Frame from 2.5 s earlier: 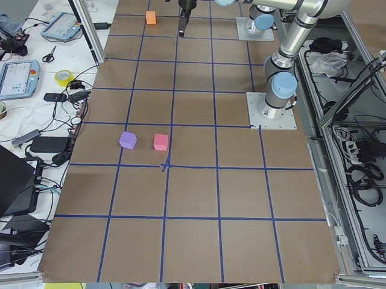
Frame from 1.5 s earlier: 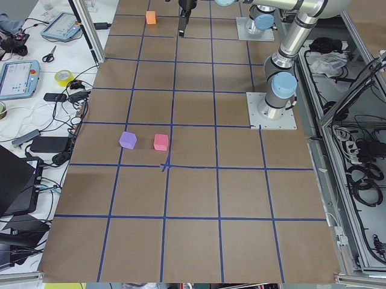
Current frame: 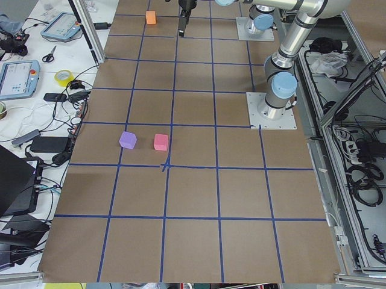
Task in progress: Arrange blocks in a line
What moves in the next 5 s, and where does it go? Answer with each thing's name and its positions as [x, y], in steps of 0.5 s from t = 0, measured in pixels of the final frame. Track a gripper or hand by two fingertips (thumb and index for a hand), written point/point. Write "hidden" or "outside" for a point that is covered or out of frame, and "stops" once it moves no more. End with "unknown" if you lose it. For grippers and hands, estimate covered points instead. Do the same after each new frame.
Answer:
orange block: [151, 17] [151, 17] [151, 17] [151, 17] [150, 17] [149, 15] [148, 14] [148, 21] [147, 36] [146, 53] [146, 59]
robot's right gripper: outside outside [160, 4]/outside [153, 14]/[151, 6] [152, 18]/[150, 10] [152, 21]/[150, 14] [149, 18]/[148, 13] [147, 23]/[148, 18] [149, 41]/[150, 36] [146, 58]/[147, 53] [146, 63]/[147, 57]

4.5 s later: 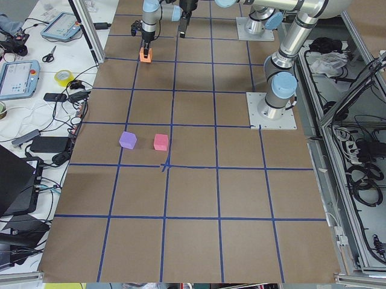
robot's left gripper: [182, 38]/[186, 26] [182, 38]/[186, 26] [182, 38]/[186, 27] [182, 38]/[186, 26] [179, 39]/[183, 27] [170, 42]/[175, 32] [158, 47]/[162, 37] [154, 57]/[158, 47] [154, 65]/[158, 54] [154, 68]/[158, 58] [154, 65]/[154, 62]
robot's right gripper: [146, 59]/[147, 54] [146, 63]/[147, 58] [146, 65]/[147, 58] [148, 60]/[150, 51] [152, 38]/[154, 28] [163, 12]/[161, 3] [176, 6]/outside [174, 4]/outside [174, 3]/outside [175, 0]/outside outside

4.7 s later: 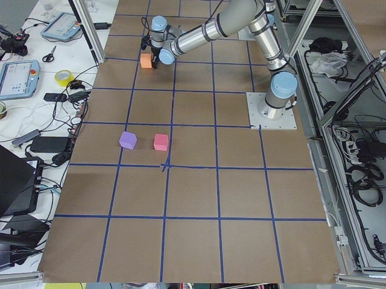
person's hand: outside outside outside [12, 38]/[8, 40] [12, 38]/[8, 40] [12, 38]/[8, 40] [12, 38]/[8, 40] [15, 33]/[12, 34] [22, 20]/[21, 20] [28, 8]/[31, 6] [32, 8]/[34, 6]
robot's left gripper: [155, 68]/[158, 61] [152, 62]/[152, 62] [150, 62]/[151, 61] [147, 63]/[149, 55] [146, 65]/[150, 55] [140, 67]/[144, 57] [133, 67]/[137, 57] [130, 67]/[133, 57] [133, 68]/[132, 56] [140, 70]/[136, 59] [138, 67]/[134, 56]

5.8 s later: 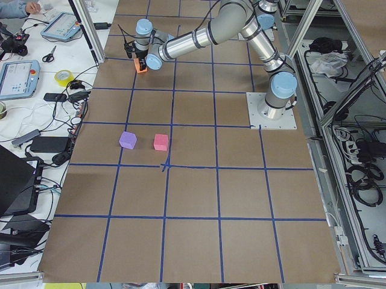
orange block: [141, 66] [140, 76] [140, 86] [140, 104] [141, 129] [142, 140] [143, 140] [146, 141] stops
robot's left gripper: [141, 71]/[138, 60] [141, 70]/[139, 62] [138, 84]/[138, 76] [140, 114]/[143, 105] [138, 140]/[143, 131] [138, 146]/[142, 137] [139, 145]/[143, 135] [144, 145]/[146, 135] [147, 147]/[149, 138] [147, 149]/[151, 134] [150, 136]/[154, 120]

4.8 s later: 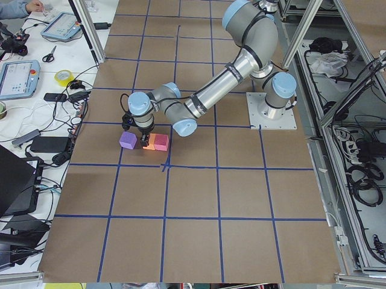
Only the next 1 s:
robot's left gripper: [148, 144]/[151, 128] [157, 110]/[162, 94] [164, 61]/[170, 49]

